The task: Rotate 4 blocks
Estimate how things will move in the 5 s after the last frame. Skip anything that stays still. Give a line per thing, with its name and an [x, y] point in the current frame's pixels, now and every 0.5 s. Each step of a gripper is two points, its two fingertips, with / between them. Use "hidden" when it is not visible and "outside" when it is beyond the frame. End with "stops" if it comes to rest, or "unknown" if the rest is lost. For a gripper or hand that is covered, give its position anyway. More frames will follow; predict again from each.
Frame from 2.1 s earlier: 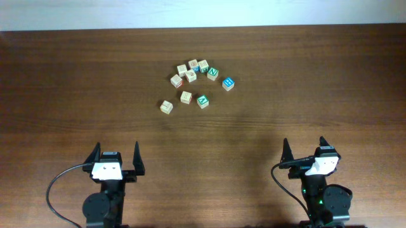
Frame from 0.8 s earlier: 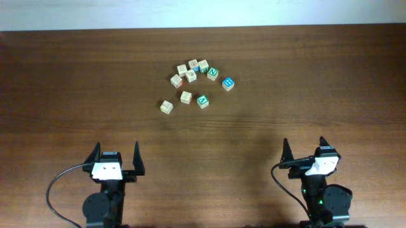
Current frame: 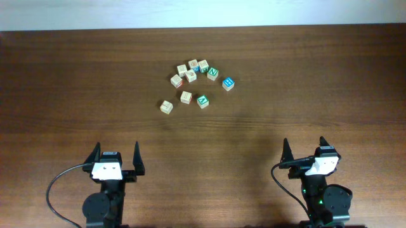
blue H letter block: [228, 84] [228, 84] [228, 84] [228, 84] [228, 84] [228, 84] [228, 84] [228, 84] [228, 84] [232, 93] [237, 103]
robot's left gripper: [100, 144]/[135, 143] [100, 144]/[135, 143] [100, 144]/[135, 143] [100, 144]/[135, 143] [100, 144]/[135, 143] [99, 143]/[134, 141] [90, 112]/[127, 111] [108, 84]/[143, 85] [119, 82]/[149, 77] [109, 86]/[138, 75] [109, 86]/[138, 76]
robot's right gripper: [286, 139]/[319, 137] [286, 139]/[319, 137] [286, 139]/[319, 137] [286, 139]/[319, 137] [286, 139]/[319, 137] [283, 140]/[316, 136] [282, 131]/[316, 124] [259, 94]/[286, 83] [228, 78]/[247, 69] [223, 81]/[233, 74] [231, 96]/[236, 95]

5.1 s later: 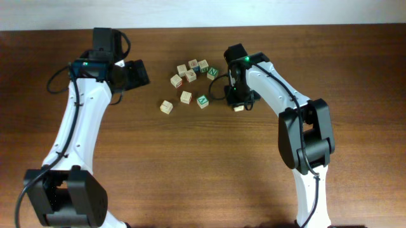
blue H letter block: [238, 105] [242, 114] [242, 114] [242, 114] [243, 114] [244, 113] hidden hidden [244, 113] stops
green V letter block: [203, 101] [203, 101] [203, 101] [206, 107] [218, 111] [228, 113] [228, 113] [230, 113] [231, 113] hidden hidden
pale wooden block with red side: [186, 98] [186, 98] [186, 98] [186, 98] [186, 98] [186, 98] [193, 101] [204, 108] [216, 114] hidden hidden
robot's left gripper: [112, 86]/[141, 76] [117, 86]/[147, 77] [107, 88]/[137, 77] [107, 90]/[137, 79] [107, 91]/[137, 80] [102, 89]/[132, 78] [89, 95]/[117, 80] [89, 97]/[117, 82] [89, 97]/[118, 82] [66, 99]/[95, 81] [66, 100]/[95, 82]
robot's right gripper: [235, 105]/[241, 103] [216, 90]/[235, 88] [198, 101]/[209, 96] [199, 105]/[204, 103] [221, 115]/[231, 114] [187, 89]/[202, 88] [179, 91]/[191, 92] [195, 110]/[203, 109] [205, 114]/[220, 113] [158, 104]/[175, 101] [166, 109]/[176, 109]

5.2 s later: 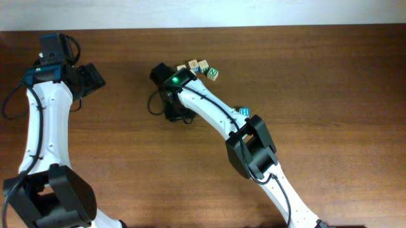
blue H letter block: [244, 113] [244, 113] [244, 113] [244, 113] [243, 113] [239, 111] [235, 112] [232, 113] [228, 115] stops
green V letter block: hidden hidden hidden hidden [231, 113] [230, 114] [227, 115] [223, 116] [219, 117] stops
pale wooden block with red side: hidden hidden hidden [217, 113] [221, 111] [220, 111] [217, 112] [214, 115] [210, 117] stops
pale wooden I block: hidden hidden [189, 109] [197, 110] [208, 113] [208, 113] [206, 114] [203, 116] [200, 118] stops
robot's left gripper: [66, 100]/[96, 82] [69, 99]/[98, 82] [70, 100]/[99, 82] [70, 100]/[99, 83] [104, 94]/[131, 81] [126, 95]/[153, 86] [126, 93]/[155, 84] [86, 94]/[116, 78] [87, 95]/[117, 79] [100, 94]/[129, 80] [100, 93]/[129, 80]
robot's right gripper: [175, 118]/[185, 116] [185, 101]/[198, 100] [184, 109]/[194, 106] [199, 113]/[205, 112] [214, 64]/[228, 63] [248, 113]/[257, 114] [229, 109]/[238, 109] [194, 103]/[203, 102] [200, 109]/[207, 109] [228, 100]/[233, 99] [227, 110]/[230, 110]

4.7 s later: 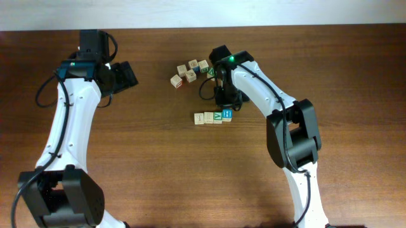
robot's left gripper: [100, 93]/[129, 80] [100, 93]/[129, 79] [106, 96]/[137, 84] [130, 99]/[160, 90] [138, 104]/[165, 95] [152, 105]/[169, 100] [167, 107]/[178, 104] [169, 108]/[178, 105] [175, 100]/[179, 100] [165, 100]/[172, 100] [166, 100]/[169, 99]
robot's right gripper: [228, 107]/[231, 107] [227, 105]/[230, 105] [243, 61]/[249, 61] [247, 103]/[256, 104] [229, 111]/[236, 111] [226, 114]/[233, 115] [239, 114]/[245, 116] [228, 120]/[234, 121] [227, 109]/[233, 109] [227, 115]/[233, 116] [225, 116]/[227, 116]

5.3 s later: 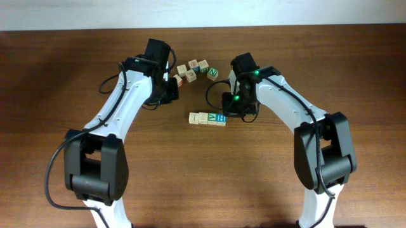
blue H letter block: [221, 119] [221, 119] [221, 119] [221, 119] [220, 119] [220, 119] [219, 120] [217, 120] hidden [193, 108] [193, 112]
green V letter block: [212, 118] [212, 118] [212, 118] [212, 118] [211, 118] [211, 118] [210, 119] [208, 119] [201, 112] [194, 112] [193, 116]
pale wooden block with red side: [203, 118] [203, 118] [203, 118] [203, 118] [202, 118] [202, 118] [201, 118] [200, 118] [195, 116] [192, 117] [193, 120]
robot's left gripper: [168, 99]/[169, 99] [178, 108]/[178, 108] [183, 115]/[183, 115] [185, 113]/[185, 113] [185, 117]/[185, 117] [186, 117]/[186, 117] [187, 117]/[187, 117] [188, 117]/[188, 117] [181, 117]/[181, 117] [187, 118]/[187, 118] [172, 111]/[172, 111]
robot's right gripper: [226, 115]/[226, 115] [229, 119]/[229, 119] [230, 119]/[231, 119] [228, 120]/[228, 120] [227, 121]/[227, 121] [227, 121]/[227, 121] [226, 122]/[227, 122] [225, 122]/[225, 122] [212, 114]/[212, 114] [196, 109]/[196, 109] [190, 107]/[195, 106]

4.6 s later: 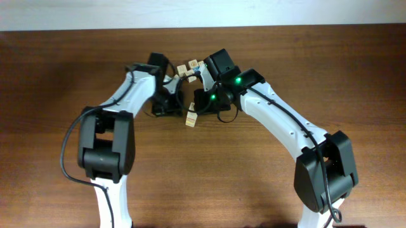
robot's left gripper: [184, 115]/[184, 115] [172, 111]/[172, 111] [129, 68]/[150, 65] [123, 68]/[155, 64] [122, 68]/[154, 64] [122, 68]/[154, 64] [103, 53]/[141, 58] [112, 138]/[147, 145] [108, 141]/[144, 145] stops
robot's right gripper: [196, 109]/[196, 109] [189, 104]/[196, 103] [278, 69]/[298, 70] [328, 114]/[376, 117] [282, 134]/[317, 126] [276, 143]/[309, 136] stops

